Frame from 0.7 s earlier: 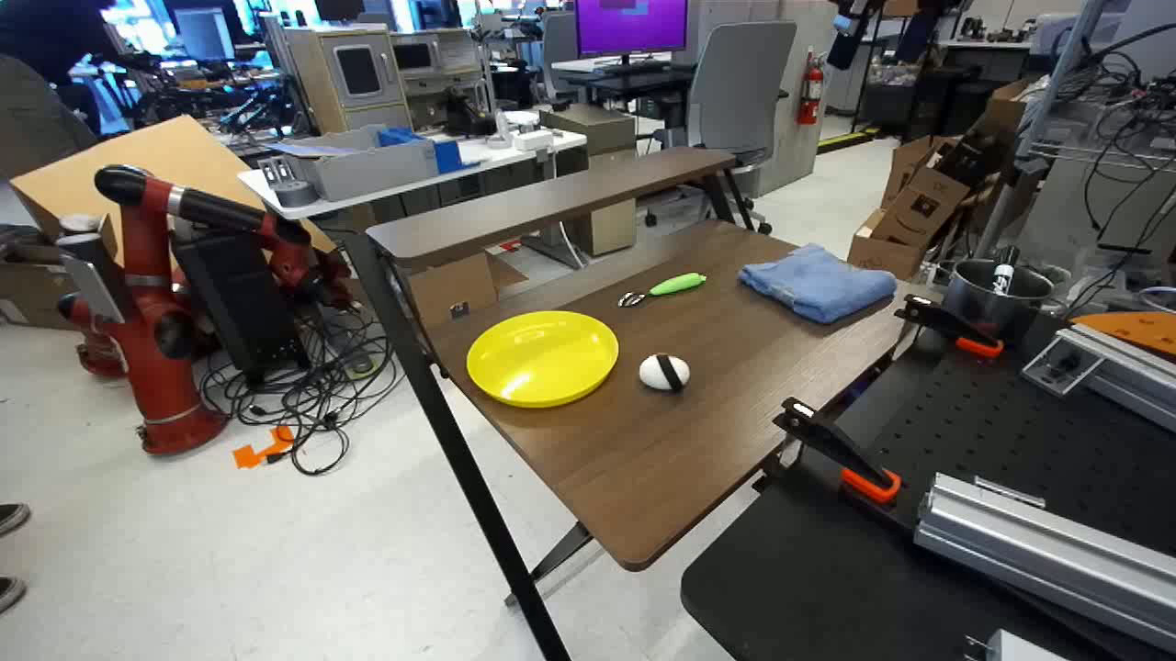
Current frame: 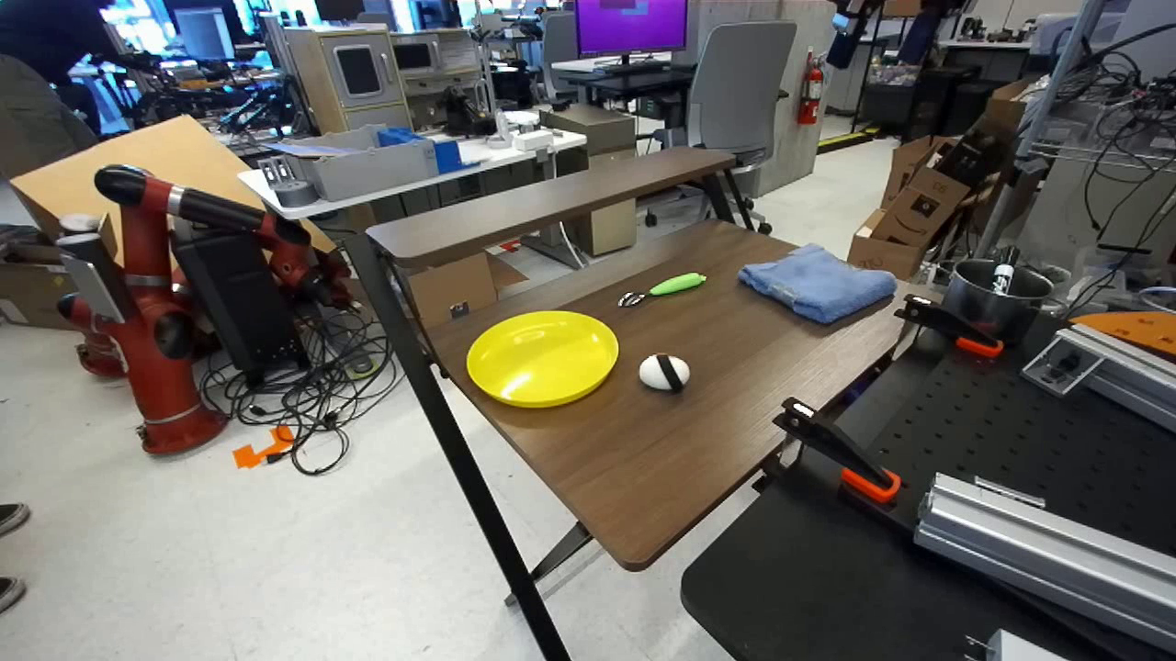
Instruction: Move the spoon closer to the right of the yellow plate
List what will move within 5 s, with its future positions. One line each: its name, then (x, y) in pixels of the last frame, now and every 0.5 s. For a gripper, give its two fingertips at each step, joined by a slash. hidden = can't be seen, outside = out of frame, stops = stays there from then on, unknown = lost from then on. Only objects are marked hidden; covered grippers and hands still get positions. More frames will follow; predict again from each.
gripper: (906, 59)/(840, 64) (906, 59)/(841, 64) (896, 64)/(836, 78) (809, 82)/(768, 113) (744, 139)/(731, 176) (718, 177)/(730, 211) (696, 224)/(725, 253) (679, 250)/(714, 274) (673, 271)/(707, 290) (674, 278)/(688, 285) (675, 279)/(685, 284)

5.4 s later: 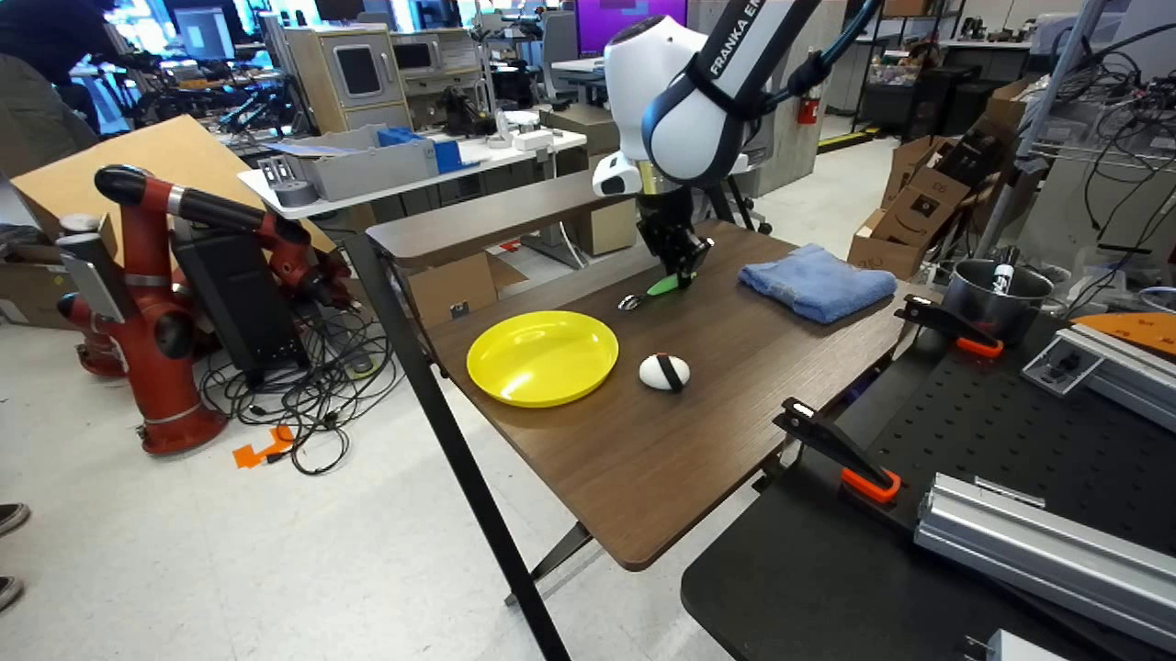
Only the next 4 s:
green-handled spoon: (660, 288) (670, 274) (695, 270) (708, 278) (699, 281) (681, 296) (658, 323) (654, 330) (652, 331)
gripper: (675, 279)/(685, 284) (683, 266)/(692, 272) (724, 260)/(730, 267) (741, 285)/(741, 290) (729, 283)/(723, 288) (705, 305)/(693, 309) (678, 333)/(665, 337) (672, 340)/(658, 344) (685, 334)/(643, 346)

